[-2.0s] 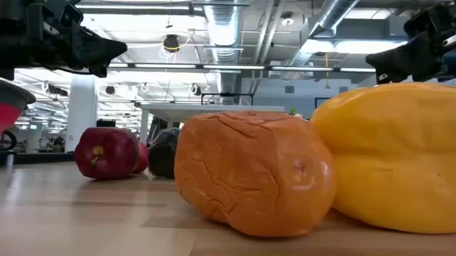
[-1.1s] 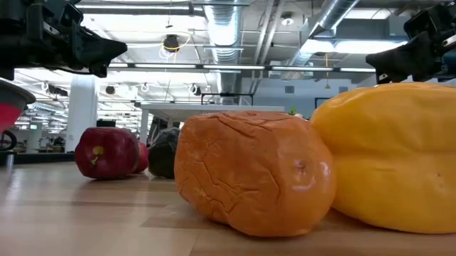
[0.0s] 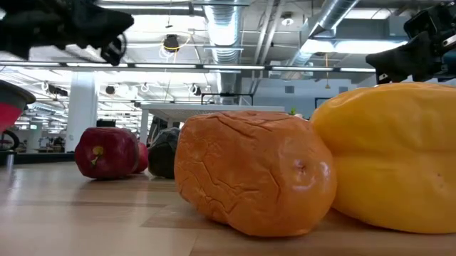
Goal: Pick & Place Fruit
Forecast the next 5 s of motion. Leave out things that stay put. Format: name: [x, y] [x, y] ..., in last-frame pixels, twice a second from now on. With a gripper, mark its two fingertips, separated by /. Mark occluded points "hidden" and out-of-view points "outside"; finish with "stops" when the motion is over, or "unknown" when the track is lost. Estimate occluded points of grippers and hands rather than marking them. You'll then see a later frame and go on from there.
red and grey colander: [1, 111] [1, 111] [1, 111] [3, 117] [44, 125] [137, 97] [166, 90] [194, 83] [225, 86] [235, 87] [244, 88]
dark red apple: [107, 153] [107, 153] [107, 153] [107, 153] [146, 152] hidden hidden hidden hidden hidden hidden
robot's left gripper: [134, 22]/[133, 20] [70, 75]/[46, 55] [13, 127]/outside [20, 125]/[5, 116] [97, 89]/[93, 82] [146, 62]/[145, 58] [174, 62]/[174, 59] [184, 56]/[184, 53] [197, 34]/[197, 24] [167, 19]/[165, 6] [163, 52]/[161, 41]
robot's right gripper: [368, 61]/[368, 61] [368, 61]/[368, 61] [368, 61]/[368, 61] [368, 61]/[368, 61] [375, 4]/[375, 4] [347, 7]/[347, 7] [231, 16]/[233, 27] [213, 59]/[216, 57] [228, 70]/[228, 70] [251, 48]/[251, 48] [259, 88]/[259, 89]

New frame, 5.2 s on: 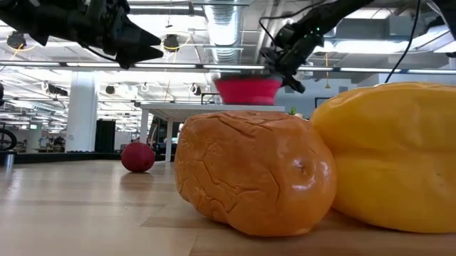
robot's left gripper: [163, 54]/[160, 43] [163, 53]/[161, 42] [163, 52]/[161, 41] [163, 52]/[161, 41] [163, 53]/[160, 41] [161, 49]/[154, 36] [170, 81]/[162, 71] [170, 94]/[163, 83] stops
robot's right gripper: [263, 92]/[264, 94] [265, 93]/[266, 94] [264, 98]/[265, 99] [260, 102]/[261, 104] [255, 81]/[260, 86] [268, 36]/[270, 38] outside/[278, 4] [297, 77]/[296, 87] [313, 136]/[290, 132] [329, 172]/[298, 161] [331, 173]/[307, 163]

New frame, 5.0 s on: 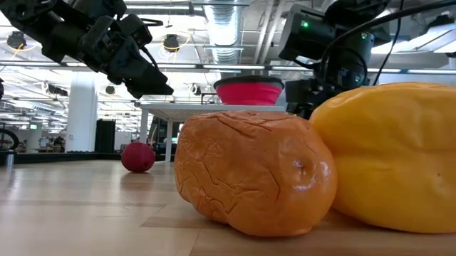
dark avocado: hidden [301, 110] [254, 49] [246, 63] hidden hidden hidden hidden hidden hidden hidden
robot's left gripper: [172, 92]/[167, 82] [173, 91]/[167, 81] [177, 87]/[173, 77] [179, 84]/[177, 75] stops
robot's right gripper: [331, 173]/[307, 163] [301, 112]/[292, 116] [236, 25]/[243, 38] [227, 76]/[238, 84] [227, 96]/[238, 100] [231, 98]/[245, 101] [234, 98]/[247, 101] [234, 100]/[248, 102] [233, 67]/[247, 67] [260, 49]/[264, 54] [280, 119]/[270, 121]

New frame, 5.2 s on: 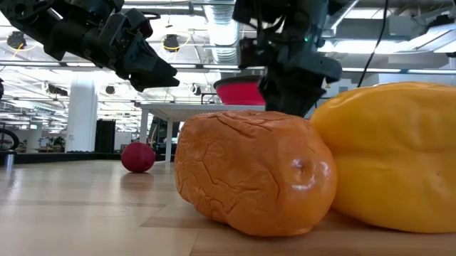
dark round fruit: hidden hidden hidden [227, 62] [237, 69] hidden hidden hidden hidden hidden hidden
small round red fruit: [138, 157] [138, 157] [138, 157] [138, 157] [138, 157] [138, 157] [138, 157] [138, 157] [138, 157] [138, 157] [141, 148]
robot's left gripper: [179, 83]/[177, 74] [179, 84]/[176, 75] [179, 84]/[176, 75] [179, 84]/[176, 75] [180, 82]/[177, 73] [181, 81]/[180, 73] [181, 80]/[180, 72] [177, 81]/[173, 72] [151, 86]/[138, 74] [141, 146]/[124, 149] [149, 166]/[139, 170]
robot's right gripper: [282, 138]/[269, 135] [285, 156]/[270, 151] [281, 155]/[275, 152] [233, 75]/[239, 88] [229, 29]/[239, 37] [233, 90]/[242, 91] [231, 99]/[242, 100] [234, 69]/[246, 70] [257, 28]/[259, 39] [260, 37]/[261, 50] [265, 62]/[265, 71]

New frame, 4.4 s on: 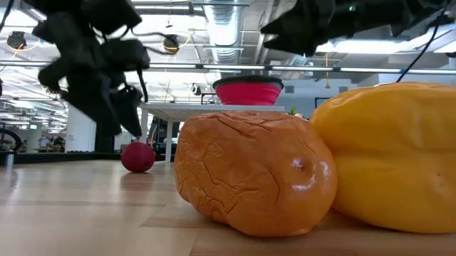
small round red fruit: [138, 157] [138, 157] [155, 112] [229, 50] hidden hidden hidden hidden hidden hidden hidden
robot's left gripper: [139, 137]/[121, 136] [150, 165]/[138, 171] [164, 115]/[165, 109] [231, 53]/[237, 50] [231, 83]/[238, 82] [229, 88]/[238, 87] [228, 82]/[239, 80] [221, 55]/[229, 49] [195, 79]/[201, 67] [183, 98]/[188, 87] [183, 105]/[189, 95]
robot's right gripper: [261, 31]/[263, 45] [262, 55]/[262, 64] [296, 110]/[292, 111] [279, 110]/[283, 112] [276, 103]/[281, 108] [276, 103]/[281, 108] [280, 103]/[285, 108] [303, 122]/[290, 124] [264, 162]/[264, 162] [255, 171]/[256, 171] [278, 153]/[277, 154]

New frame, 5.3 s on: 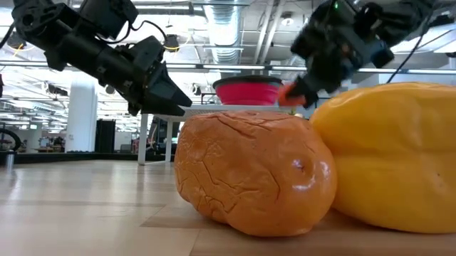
small orange-red fruit: [291, 96] [247, 33] [256, 74] hidden hidden hidden hidden hidden hidden hidden hidden
dark mangosteen with green cap: hidden hidden hidden hidden hidden hidden hidden hidden hidden [242, 92] [239, 49]
robot's left gripper: [185, 113]/[191, 105] [192, 110]/[199, 100] [193, 108]/[200, 98] [193, 107]/[200, 97] [194, 107]/[201, 97] [195, 104]/[200, 95] [218, 92]/[212, 83] [237, 143]/[227, 148] [235, 150]/[228, 153] [241, 97]/[246, 82] [236, 57]/[242, 34]
robot's right gripper: [284, 95]/[278, 102] [236, 32]/[237, 39] [251, 87]/[254, 91] [253, 90]/[257, 94] [253, 79]/[258, 85] [268, 49]/[266, 57] [280, 66]/[278, 74] [289, 66]/[285, 74] [293, 69]/[288, 77] [299, 67]/[281, 70] [265, 50]/[257, 31]

